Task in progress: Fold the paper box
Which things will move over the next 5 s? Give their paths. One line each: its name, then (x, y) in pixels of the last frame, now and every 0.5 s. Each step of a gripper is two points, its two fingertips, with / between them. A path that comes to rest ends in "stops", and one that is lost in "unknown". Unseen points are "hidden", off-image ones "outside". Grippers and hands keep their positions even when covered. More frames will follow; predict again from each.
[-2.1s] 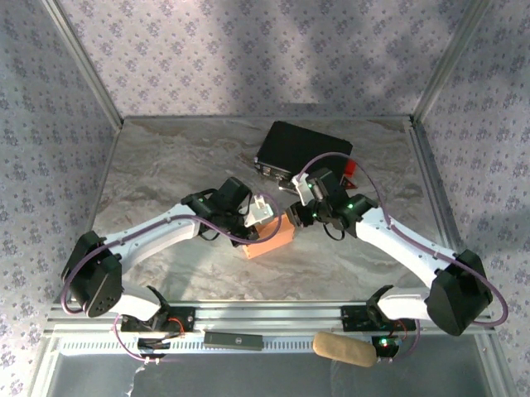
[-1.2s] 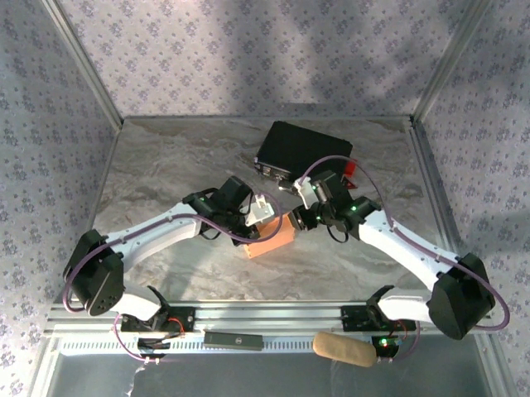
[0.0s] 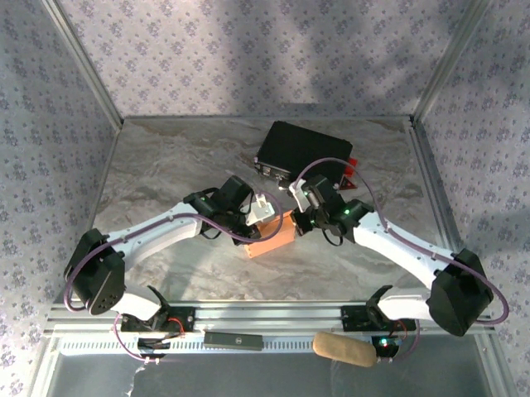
robot's left gripper: (255, 228)/(258, 236) (254, 226)/(259, 235) (252, 222)/(259, 233) (239, 213)/(247, 218) (227, 236)/(235, 238) (237, 235)/(243, 236) (243, 233)/(246, 233) (245, 234)/(249, 235) (248, 235)/(252, 235) (250, 233)/(252, 233) (249, 232)/(255, 232)

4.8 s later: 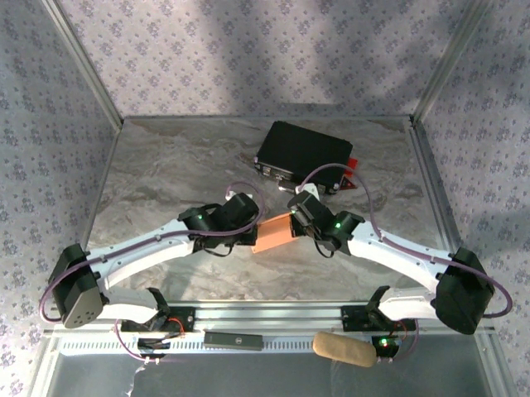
robot's left gripper: (250, 232)/(253, 232) (249, 232)/(256, 233) (248, 235)/(255, 235) (233, 229)/(244, 230) (243, 225)/(252, 226) (248, 230)/(255, 231) stops

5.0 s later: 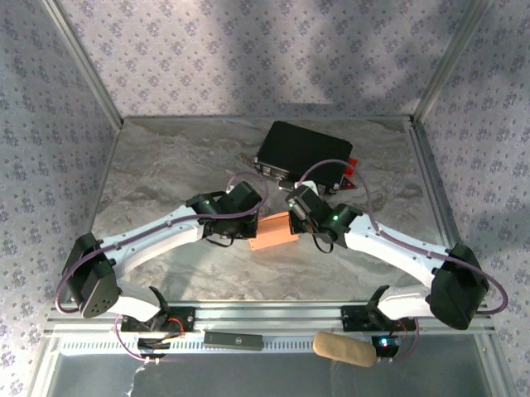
orange paper box: (273, 231) (275, 232) (276, 234) (277, 235) (277, 236) (277, 236) (278, 235) (279, 235) (283, 237) (292, 245) (293, 246)
robot's left gripper: (249, 230)/(249, 230) (250, 232)/(250, 232) (249, 232)/(249, 232) (251, 234)/(251, 234) (251, 235)/(252, 235) (242, 224)/(255, 223) (244, 235)/(254, 234) (249, 236)/(257, 235) (257, 241)/(261, 241) (260, 256)/(265, 257) (249, 240)/(260, 241)
robot's right gripper: (298, 216)/(299, 216) (298, 217)/(299, 217) (294, 215)/(308, 215) (298, 221)/(309, 240) (296, 219)/(300, 238) (299, 222)/(301, 234) (299, 223)/(301, 233) (300, 225)/(302, 232) (305, 226)/(308, 235) (320, 237)/(324, 245) (322, 233)/(336, 253)

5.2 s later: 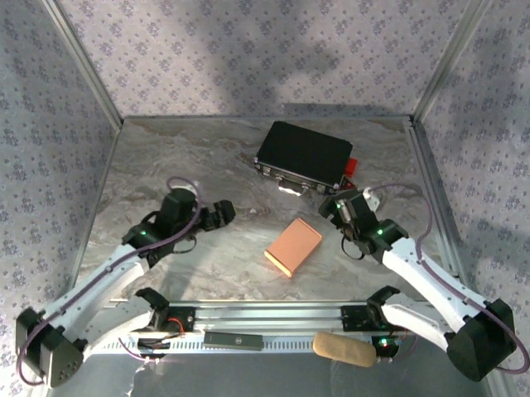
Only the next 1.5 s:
robot's left gripper: (207, 217)/(232, 209) (156, 209)/(184, 196) (150, 201)/(180, 198) (146, 196)/(175, 193)
robot's right gripper: (328, 207)/(351, 225) (363, 199)/(394, 211) (359, 198)/(388, 202) (359, 186)/(388, 190)

